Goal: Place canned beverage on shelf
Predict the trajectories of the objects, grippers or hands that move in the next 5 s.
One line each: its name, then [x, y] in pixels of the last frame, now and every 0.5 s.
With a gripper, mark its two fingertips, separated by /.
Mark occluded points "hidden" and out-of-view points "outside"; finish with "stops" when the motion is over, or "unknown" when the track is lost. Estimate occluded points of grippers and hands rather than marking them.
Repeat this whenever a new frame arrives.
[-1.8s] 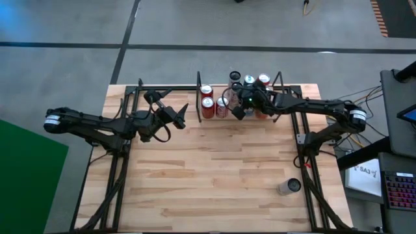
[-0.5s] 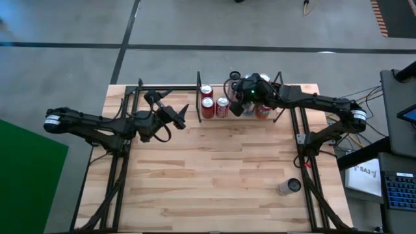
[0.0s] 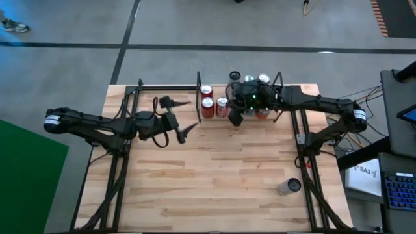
robot's left gripper: [191, 102]/[198, 121] [201, 116]/[203, 137] [208, 128]/[209, 149] [209, 130]/[209, 151] [209, 130]/[209, 151] [209, 130]/[209, 151] [208, 129]/[209, 150] [208, 128]/[209, 149] [214, 134]/[214, 155] stops
robot's right gripper: [227, 104]/[227, 104] [230, 136]/[230, 136] [242, 159]/[242, 159] [257, 175]/[257, 175] [289, 174]/[289, 174] [296, 179]/[296, 179] [298, 182]/[298, 182] [295, 184]/[302, 180] [292, 186]/[305, 179] [291, 186]/[305, 180] [289, 187]/[303, 181]

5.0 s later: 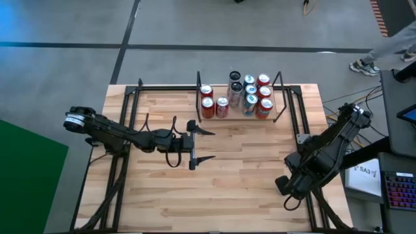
tall silver can with black top: [289, 187] hidden hidden hidden hidden hidden hidden hidden hidden [251, 145] [248, 136]
robot's left gripper: [215, 135]/[215, 156] [215, 135]/[215, 156] [215, 135]/[215, 156] [215, 135]/[215, 156] [215, 135]/[215, 155] [215, 135]/[215, 155] [215, 135]/[215, 156] [213, 139]/[212, 160] [209, 135]/[210, 155] [199, 132]/[200, 152] [188, 127]/[190, 147]
robot's right gripper: [289, 187]/[303, 181] [286, 190]/[300, 184] [287, 188]/[302, 181] [286, 190]/[300, 183] [285, 189]/[299, 183] [286, 189]/[297, 184] [287, 186]/[297, 181] [270, 173]/[279, 167] [258, 156]/[266, 149] [254, 146]/[262, 140] [249, 138]/[256, 130]

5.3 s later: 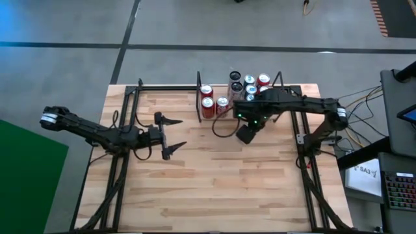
tall silver can with black top: [246, 132] [240, 129] [235, 125] [237, 114] [238, 112] [237, 111] stops
robot's left gripper: [183, 122]/[187, 141] [182, 122]/[186, 141] [181, 120]/[186, 139] [176, 111]/[185, 128] [174, 109]/[184, 125] stops
robot's right gripper: [248, 133]/[254, 126] [239, 133]/[245, 124] [236, 126]/[240, 118] [238, 114]/[244, 107] stops

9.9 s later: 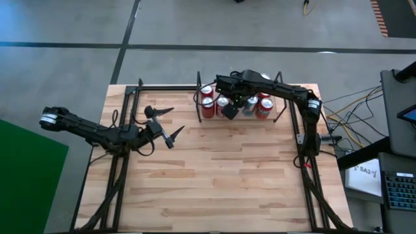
robot's right gripper: [234, 110]/[241, 101] [234, 109]/[241, 101] [234, 109]/[241, 101] [234, 109]/[241, 101] [234, 109]/[241, 101] [234, 110]/[242, 100] [234, 110]/[242, 99] [234, 97]/[244, 86] [237, 99]/[246, 87] [233, 113]/[240, 99] [227, 122]/[232, 110]

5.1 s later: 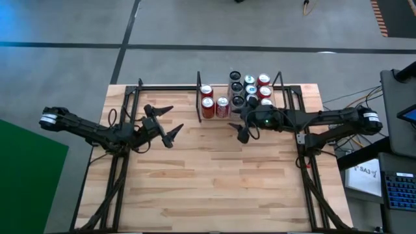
robot's right gripper: [228, 122]/[232, 111] [238, 117]/[238, 117] [239, 112]/[239, 112] [238, 108]/[238, 108] [238, 107]/[238, 107] [236, 108]/[236, 108] [235, 107]/[235, 107] [236, 106]/[236, 106] [236, 106]/[236, 106] [235, 118]/[235, 118] [245, 123]/[245, 123]

